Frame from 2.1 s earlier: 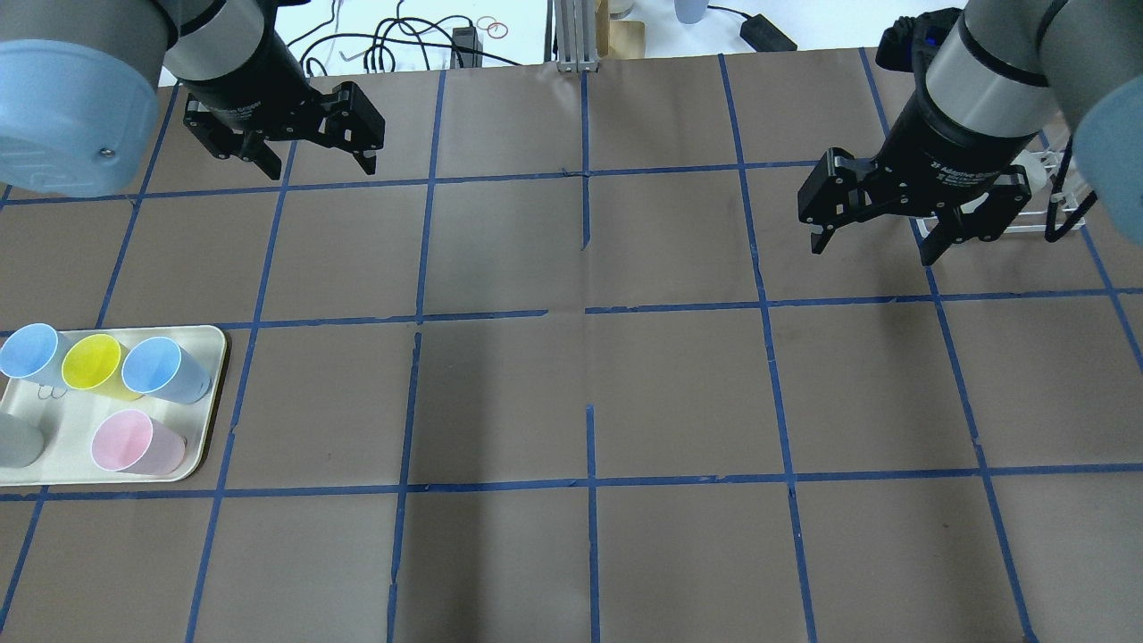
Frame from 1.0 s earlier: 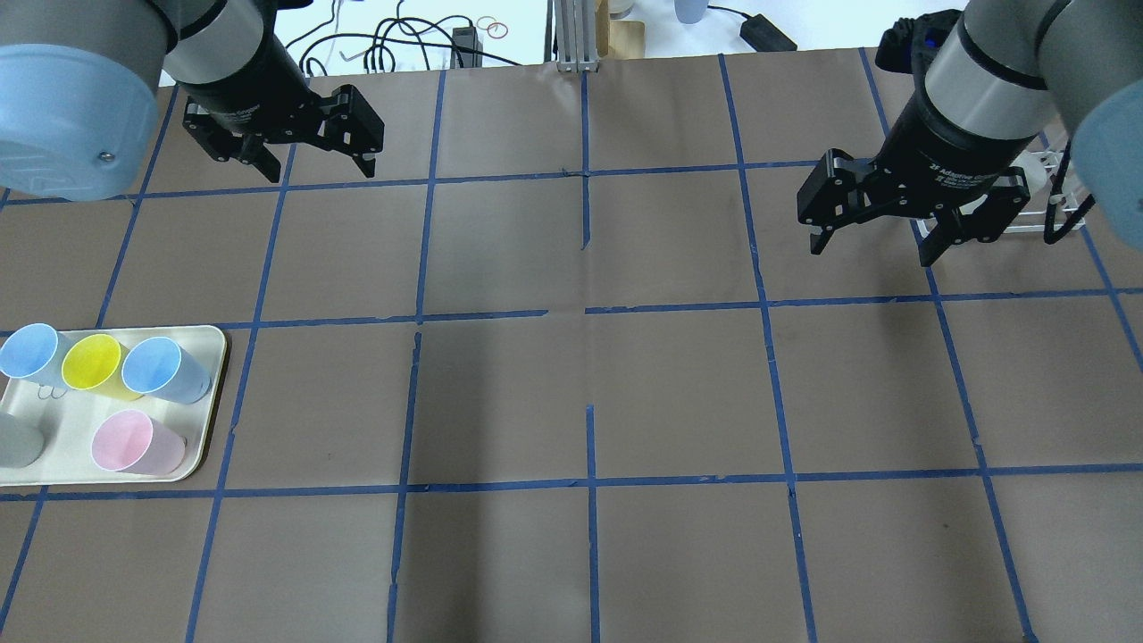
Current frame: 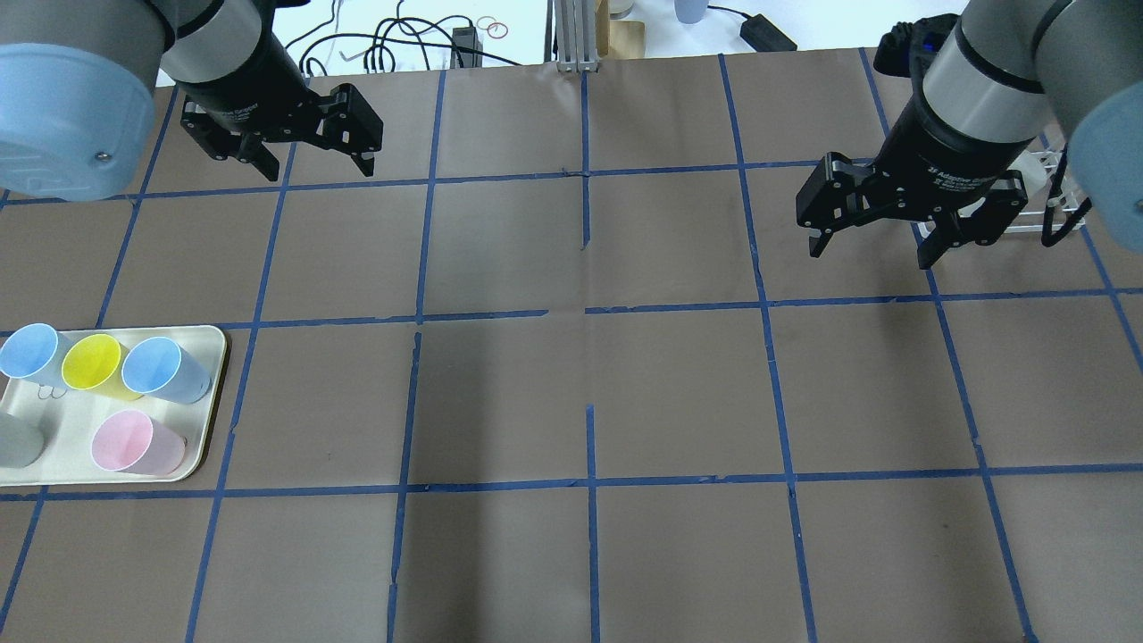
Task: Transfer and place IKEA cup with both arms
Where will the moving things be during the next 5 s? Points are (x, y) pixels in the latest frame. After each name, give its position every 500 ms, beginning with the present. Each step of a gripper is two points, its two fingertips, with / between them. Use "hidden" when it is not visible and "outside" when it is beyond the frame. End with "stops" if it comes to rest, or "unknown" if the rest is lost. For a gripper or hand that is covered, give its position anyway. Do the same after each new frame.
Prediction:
robot's right gripper: (819, 249)/(918, 260) (819, 250)/(917, 261) (820, 250)/(919, 260) (818, 245)/(916, 256) (829, 232)/(928, 245) (916, 212)/(1015, 225) (997, 195)/(1092, 201) (1000, 184)/(1078, 179) (999, 191)/(1060, 166) (1001, 186)/(1054, 149) (998, 185)/(1049, 147)

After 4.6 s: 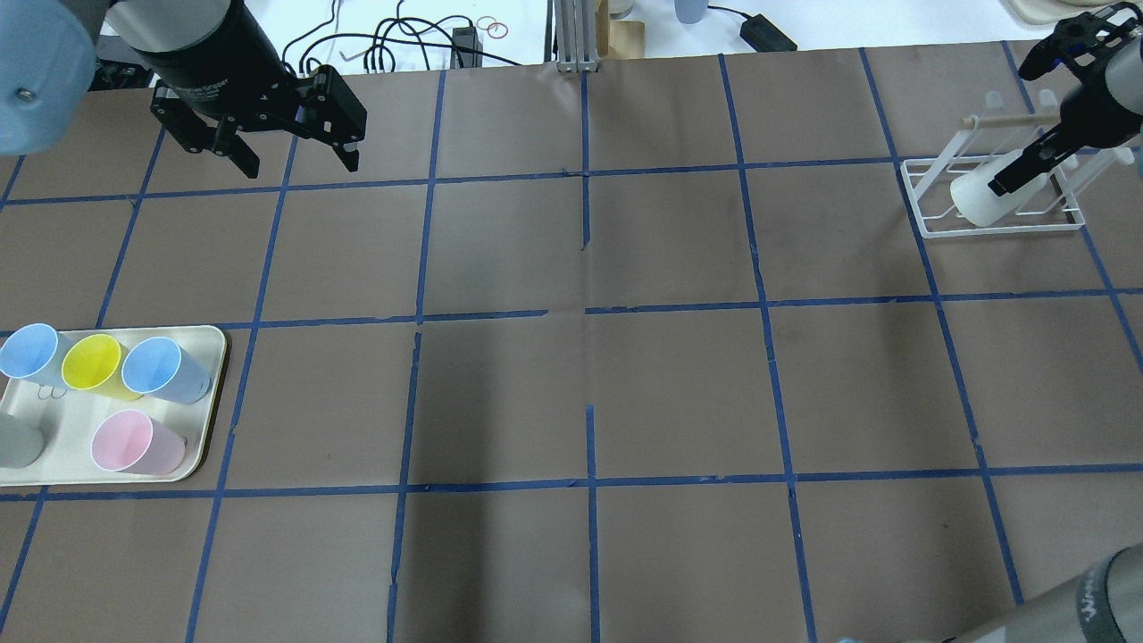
white plastic cup: (997, 189) (997, 189) (997, 189) (997, 189) (997, 189) (997, 190) (1000, 190) (1009, 185) (1018, 180) (1048, 169) (1066, 157)
robot's right gripper: (1001, 186)/(1053, 149) (997, 185)/(1049, 148) (993, 190)/(1043, 153) (990, 194)/(1039, 157) (988, 197)/(1036, 161) (987, 200)/(1030, 168) (990, 199)/(1027, 171) (995, 196)/(1031, 169) (1010, 188)/(1046, 160) (1038, 175)/(1077, 146) (1071, 158)/(1115, 124)

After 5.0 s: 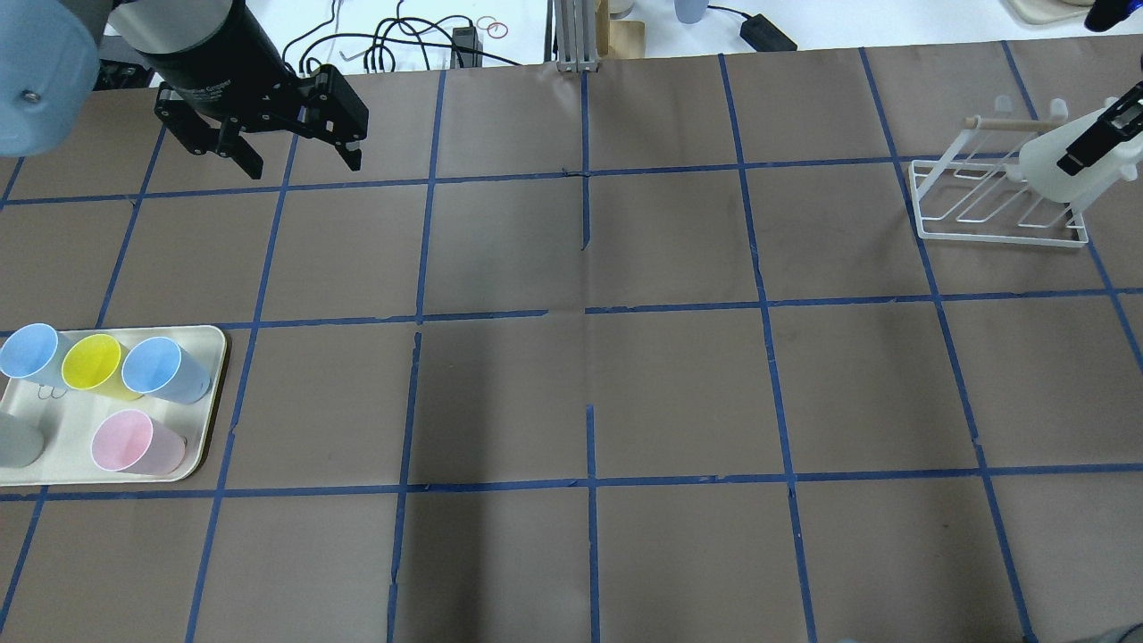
white plastic cup: (1075, 159) (952, 131) (799, 93) (658, 68) (600, 79) (566, 102) (546, 105) (530, 111) (523, 114) stops
robot's left gripper: (267, 170)/(357, 161) (247, 175)/(334, 161) (253, 193)/(321, 154) (312, 195)/(353, 135) (385, 189)/(402, 118) (415, 151)/(418, 72) (448, 110)/(437, 19) (484, 112)/(476, 18) (494, 104)/(488, 29) (501, 85)/(500, 59) (500, 78)/(499, 70)
robot's right gripper: (1073, 161)/(1116, 127) (954, 135)/(991, 104) (756, 93)/(791, 85) (664, 26)/(685, 64) (593, 66)/(607, 122) (569, 83)/(584, 141) (556, 77)/(570, 140) (536, 85)/(553, 148) (528, 88)/(545, 152) stops

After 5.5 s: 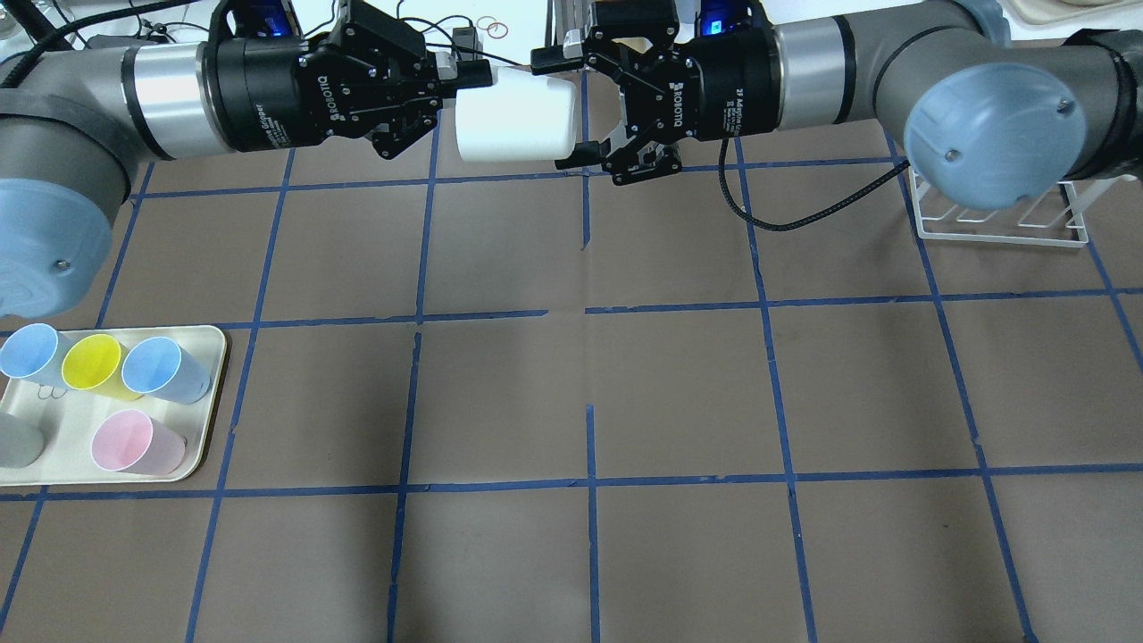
white plastic cup: (516, 116) (478, 153) (434, 190) (280, 233) (121, 273) (38, 335) (2, 413) (12, 459) (25, 456) (35, 448) (39, 445)
robot's left gripper: (498, 74)/(498, 71) (492, 88)/(492, 85) (438, 154)/(439, 152) (307, 205)/(309, 204) (146, 252)/(148, 252) (21, 319)/(23, 320) outside/(2, 401) (27, 443)/(29, 443) (43, 439)/(46, 439) (57, 434)/(61, 435) (42, 431)/(69, 433)
robot's right gripper: (533, 70)/(556, 156) (571, 50)/(589, 138) (634, 70)/(659, 148) (690, 143)/(747, 198) (804, 202)/(889, 230) (844, 223)/(945, 240) (806, 228)/(905, 239) stops

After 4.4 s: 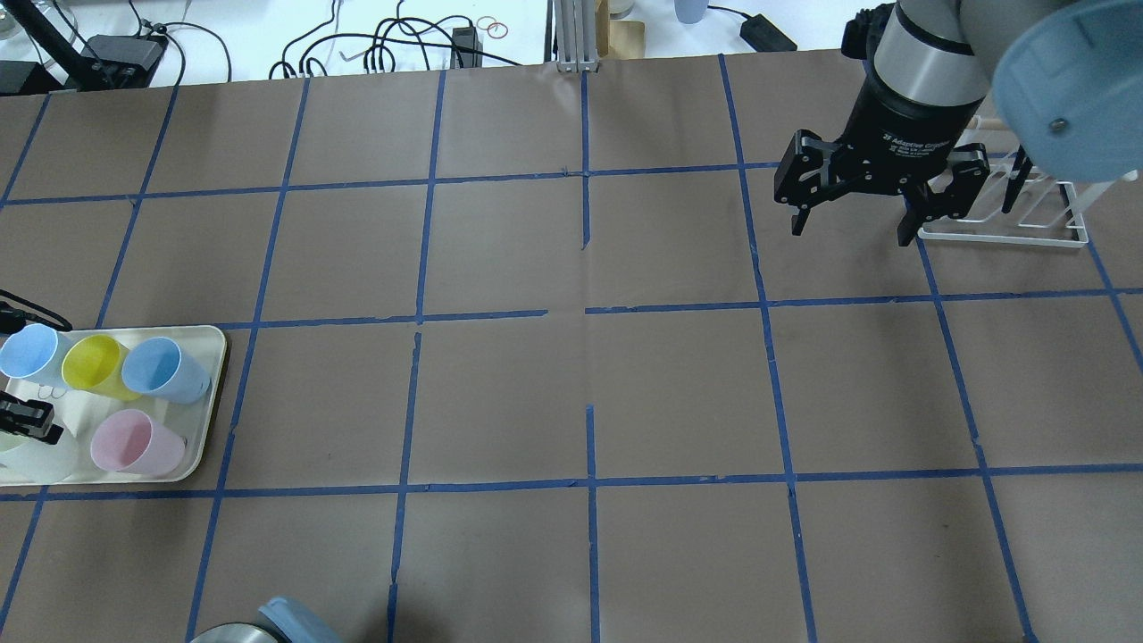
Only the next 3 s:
robot's left gripper: (56, 435)/(59, 435) (48, 432)/(67, 434) (7, 420)/(74, 424) (19, 375)/(97, 367) (85, 287)/(179, 268) (209, 223)/(302, 201) (271, 227)/(364, 213)

